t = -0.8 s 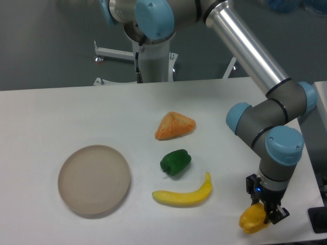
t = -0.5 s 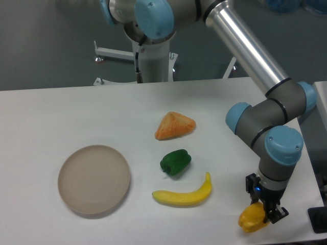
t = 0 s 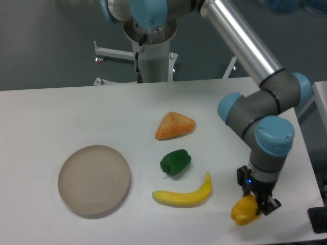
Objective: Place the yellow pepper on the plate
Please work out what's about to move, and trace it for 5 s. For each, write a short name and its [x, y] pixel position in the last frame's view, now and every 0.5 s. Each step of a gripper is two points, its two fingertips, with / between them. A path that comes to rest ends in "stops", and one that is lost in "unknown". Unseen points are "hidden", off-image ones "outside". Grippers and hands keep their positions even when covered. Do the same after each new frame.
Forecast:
yellow pepper: [246, 210] [217, 175] [164, 170] [118, 167] [98, 170] stops
gripper: [260, 214]/[248, 200] [232, 174]/[220, 162] [176, 161]/[163, 151] [126, 161]/[112, 153] [106, 164]/[93, 157] [106, 164]/[93, 157] [105, 165]/[92, 158] [109, 167]/[86, 154] [120, 167]/[96, 154] [169, 167]/[145, 151] [216, 163]/[192, 146]

